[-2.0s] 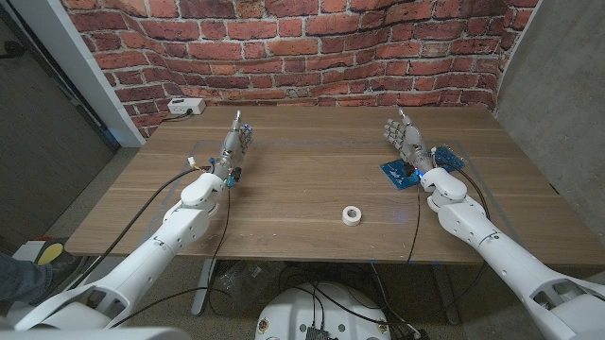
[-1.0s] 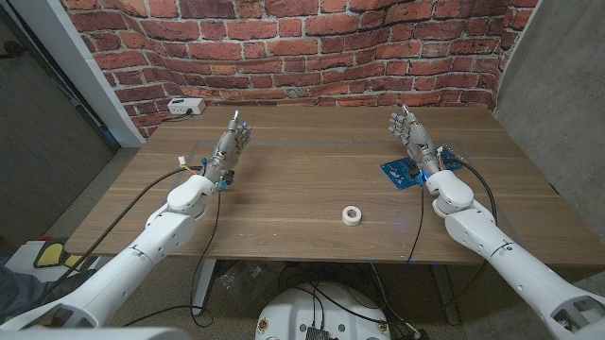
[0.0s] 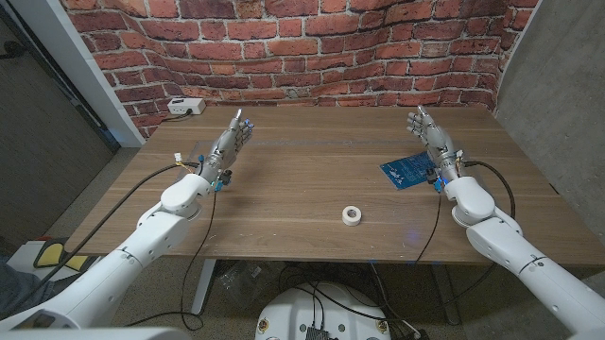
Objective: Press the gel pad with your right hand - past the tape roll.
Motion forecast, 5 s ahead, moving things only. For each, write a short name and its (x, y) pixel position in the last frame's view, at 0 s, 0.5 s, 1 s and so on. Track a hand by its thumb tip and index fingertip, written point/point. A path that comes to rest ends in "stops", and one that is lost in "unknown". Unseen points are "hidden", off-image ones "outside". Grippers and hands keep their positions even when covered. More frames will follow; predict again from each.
right robot hand: (420, 106)/(409, 114) (425, 108)/(415, 115) (430, 111)/(422, 117) (430, 116)/(427, 120) (426, 120)/(429, 122) (422, 125)/(429, 124) (415, 130)/(426, 127) (408, 135)/(423, 129) (402, 140)/(420, 132) (401, 144)/(419, 135) (400, 149)/(418, 140)

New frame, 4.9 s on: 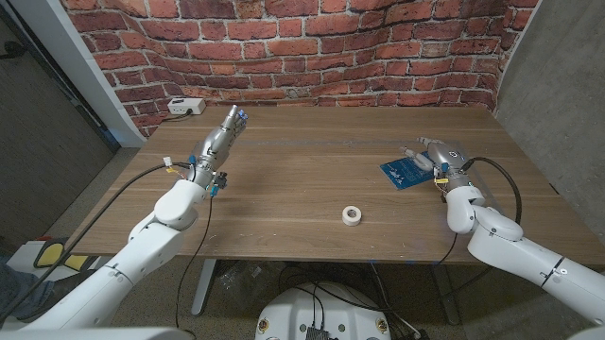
right robot hand: (400, 148)/(418, 139) (401, 154)/(417, 144) (401, 158)/(417, 149) (399, 160)/(416, 151) stops

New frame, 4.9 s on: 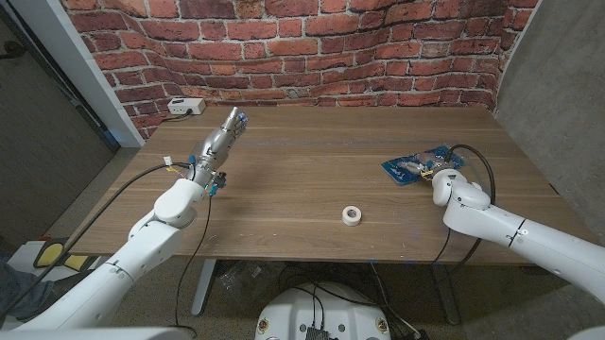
right robot hand: (398, 164)/(416, 156) (398, 164)/(416, 155) (398, 163)/(416, 155) (399, 164)/(416, 156) (399, 162)/(417, 155) (400, 160)/(418, 153) (402, 157)/(420, 149) (405, 152)/(419, 144) (406, 143)/(415, 138) (404, 135)/(411, 135) (402, 128)/(406, 132)

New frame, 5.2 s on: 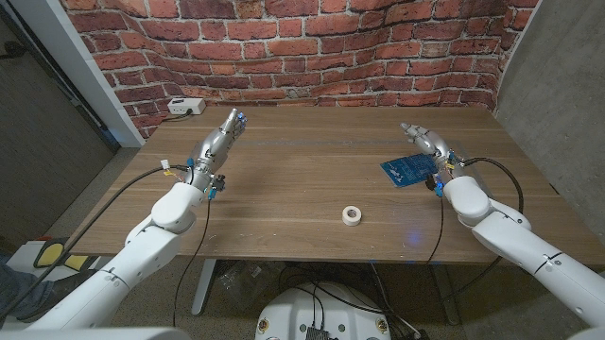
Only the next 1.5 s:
right robot hand: (401, 125)/(405, 130) (404, 121)/(401, 126) (407, 117)/(400, 122) (411, 112)/(400, 120)

